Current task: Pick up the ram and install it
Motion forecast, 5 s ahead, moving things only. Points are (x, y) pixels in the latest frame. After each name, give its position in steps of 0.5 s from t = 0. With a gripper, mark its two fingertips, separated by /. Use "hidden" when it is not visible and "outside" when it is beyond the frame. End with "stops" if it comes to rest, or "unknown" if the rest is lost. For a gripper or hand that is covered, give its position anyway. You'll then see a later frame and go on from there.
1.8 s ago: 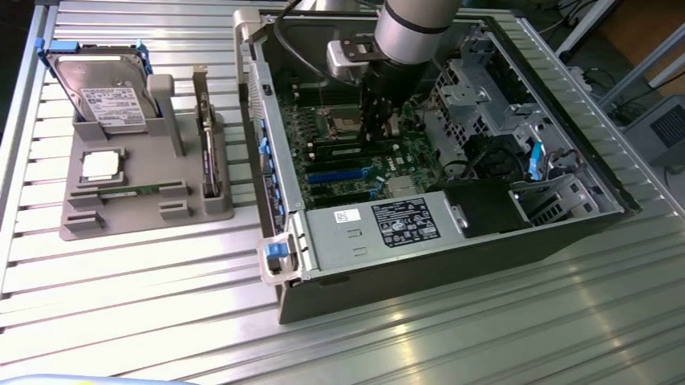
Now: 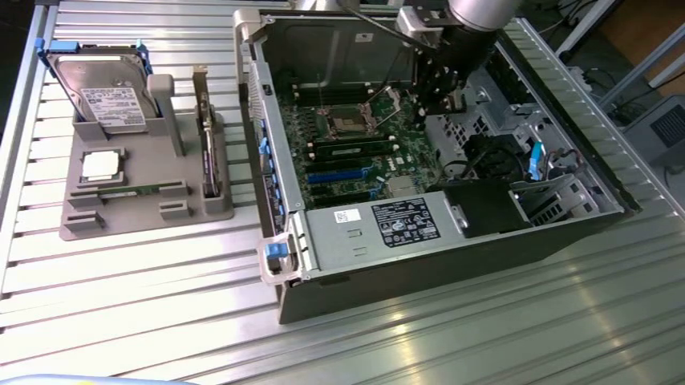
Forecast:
black robot gripper: (416, 127)/(415, 123) (412, 128)/(411, 124) (407, 129)/(406, 125) (402, 130)/(401, 126) (400, 133)/(399, 129) (397, 136)/(396, 132) (395, 139)/(394, 135) (382, 140)/(380, 136) (365, 142)/(364, 138) (346, 145)/(346, 141) (335, 147)/(335, 143)

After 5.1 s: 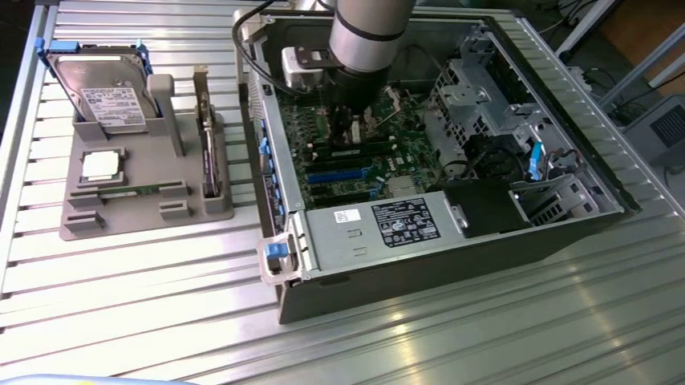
black robot gripper: (333, 148)/(333, 143) (343, 144)/(343, 139) (356, 140)/(356, 136) (373, 138)/(373, 134) (390, 136)/(389, 131) (407, 133)/(406, 129) (417, 130)/(416, 126) (421, 127)/(420, 122) (425, 124)/(424, 120) stops

